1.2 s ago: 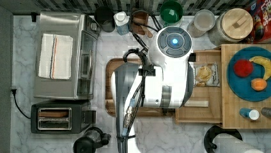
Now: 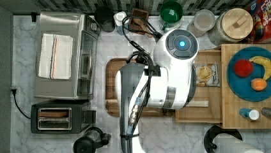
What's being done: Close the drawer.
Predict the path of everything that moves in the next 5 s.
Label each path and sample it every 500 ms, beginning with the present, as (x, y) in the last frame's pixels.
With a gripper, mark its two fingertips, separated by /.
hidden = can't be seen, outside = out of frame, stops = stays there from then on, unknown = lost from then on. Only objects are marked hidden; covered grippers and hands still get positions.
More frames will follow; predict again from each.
wooden drawer with black handle: (199, 86) (199, 86) (199, 86) (199, 86) (199, 86) (199, 86) (199, 86) (209, 86) (222, 86) (239, 86) (242, 86)
bag of potato chips: (201, 76) (201, 76) (201, 76) (201, 76) (201, 76) (201, 76) (201, 76) (210, 76) (216, 76) hidden hidden
cream rectangular stick: (196, 104) (196, 104) (196, 104) (196, 104) (196, 104) (196, 104) (196, 104) (206, 104) (212, 104) hidden hidden
gripper: (162, 74)/(145, 63) (145, 75)/(133, 72) (136, 73)/(132, 73) (142, 73)/(138, 73) (149, 79)/(146, 79) (151, 84)/(148, 84) (157, 88)/(154, 88) (171, 88)/(168, 89) (187, 84)/(184, 84) (208, 79)/(205, 79) (212, 79)/(209, 79)

